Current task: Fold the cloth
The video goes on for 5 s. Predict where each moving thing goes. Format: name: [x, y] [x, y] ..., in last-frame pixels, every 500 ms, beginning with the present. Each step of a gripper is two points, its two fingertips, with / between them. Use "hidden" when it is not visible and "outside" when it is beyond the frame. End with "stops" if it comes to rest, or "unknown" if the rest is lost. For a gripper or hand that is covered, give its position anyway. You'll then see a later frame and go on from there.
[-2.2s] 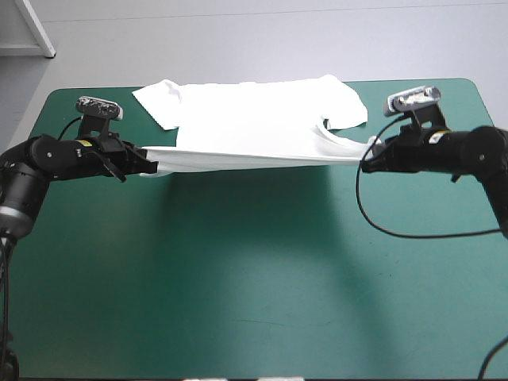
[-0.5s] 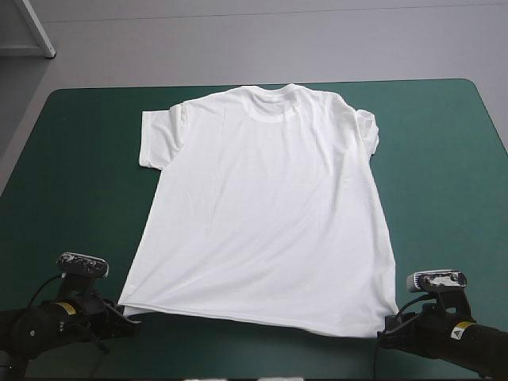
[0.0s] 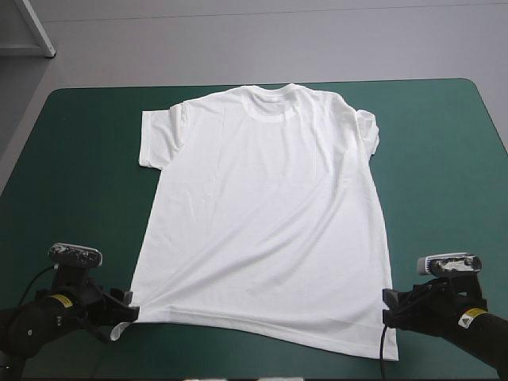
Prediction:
white T-shirt: [264, 221] [264, 221] [264, 221] [264, 221] [264, 221] [264, 221] [264, 221] [265, 207] [266, 183] [262, 149] [267, 144]
left gripper: [131, 314]/[132, 296] [148, 231]/[140, 218] [165, 195]/[158, 181] [170, 187]/[167, 178] [171, 186]/[169, 181] [171, 186]/[169, 181] [171, 186]/[169, 182] [163, 159]/[160, 155] [146, 111]/[145, 106] [115, 69]/[114, 63] [123, 54]/[121, 48]
right gripper: [386, 316]/[384, 294] [388, 250]/[393, 226] [382, 229]/[388, 208] [381, 223]/[388, 202] [377, 213]/[383, 196] [369, 199]/[374, 187] [362, 184]/[365, 178] [369, 157]/[371, 152] [383, 107]/[385, 102] [405, 70]/[405, 63] [402, 47]/[402, 40]

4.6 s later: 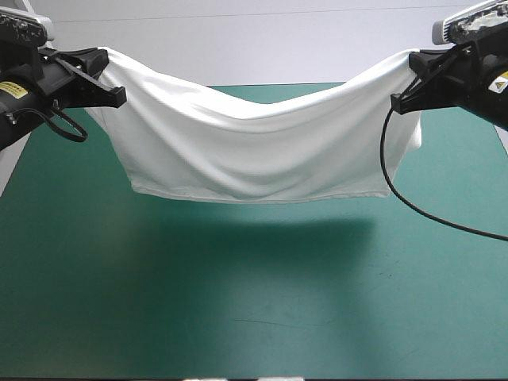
white T-shirt: [260, 141] [268, 144] [264, 95] [261, 107] [269, 154] [274, 198] [272, 236] [271, 240] stops
left gripper: [108, 61]/[106, 54] [127, 53]/[125, 46] [139, 19]/[137, 13] [148, 63]/[146, 58] [157, 152]/[156, 147] [151, 237]/[149, 232] [140, 292]/[139, 287] [132, 284]/[127, 274] [119, 259]/[110, 240] [122, 268]/[112, 249] [139, 297]/[129, 280]
right gripper: [410, 64]/[410, 56] [399, 42]/[400, 36] [382, 19]/[384, 13] [376, 65]/[378, 60] [378, 156]/[379, 152] [388, 246]/[389, 242] [393, 298]/[397, 288] [401, 280]/[410, 259] [418, 232]/[429, 206] [416, 238]/[429, 214] [399, 273]/[413, 254]

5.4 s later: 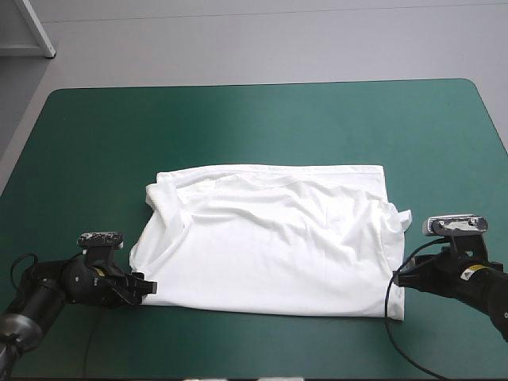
white T-shirt: [271, 241] [271, 241] [271, 241] [271, 242] [271, 243] [266, 259] [266, 232] [265, 228] [264, 223] [264, 219] [264, 219]
left gripper: [150, 292]/[142, 275] [144, 295]/[142, 290] [144, 296]/[143, 291] [144, 298]/[142, 293] [142, 300]/[140, 296] [124, 323]/[123, 319] [130, 241]/[128, 236] [141, 213]/[137, 204] [151, 185]/[146, 172] [164, 161]/[158, 145] [196, 186]/[191, 175]
right gripper: [396, 278]/[413, 260] [397, 283]/[411, 264] [390, 299]/[401, 281] [389, 308]/[396, 295] [393, 314]/[395, 309] [400, 315]/[402, 310] [399, 241]/[401, 236] [392, 210]/[395, 201] [384, 179]/[389, 166] [378, 152]/[385, 135] [383, 173]/[392, 155]

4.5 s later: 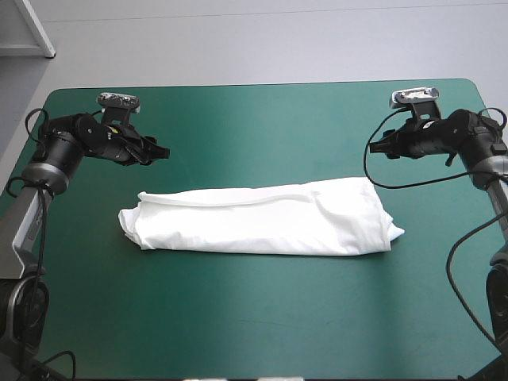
white T-shirt: [264, 219] [264, 219] [264, 219] [264, 219] [264, 219] [262, 220] [261, 217] [245, 215] [226, 213] [212, 215] [198, 218]
left gripper: [161, 159]/[155, 143] [193, 184]/[188, 172] [225, 209]/[222, 202] [249, 228]/[247, 224] [250, 228]/[248, 224] [250, 228]/[248, 224] [250, 228]/[248, 224] [209, 180]/[202, 166] [160, 124]/[146, 97] [153, 116]/[139, 89] [152, 115]/[139, 88]
right gripper: [378, 151]/[384, 133] [382, 171]/[391, 154] [387, 191]/[398, 174] [388, 209]/[400, 191] [377, 221]/[386, 201] [365, 226]/[371, 210] [365, 214]/[368, 207] [321, 199]/[323, 194] [268, 184]/[270, 180] [230, 193]/[230, 184] [195, 205]/[192, 192]

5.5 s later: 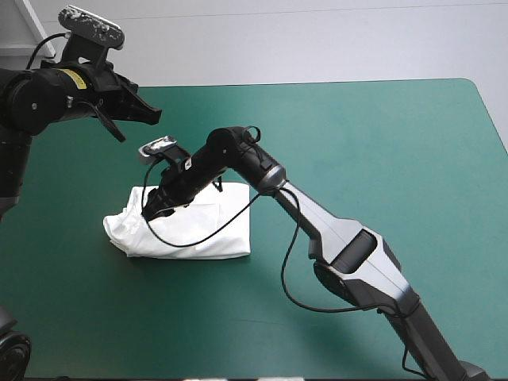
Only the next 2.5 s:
white T-shirt: [183, 221] [183, 221] [183, 221] [187, 221] [330, 187] [413, 191]
left gripper: [152, 114]/[138, 88] [155, 117]/[142, 92] [159, 120]/[145, 95] [163, 123]/[148, 98] stops
right gripper: [156, 218]/[151, 200] [184, 220]/[180, 205] [212, 222]/[210, 210] [243, 223]/[243, 213] [378, 182]/[380, 176] [452, 186]/[446, 169]

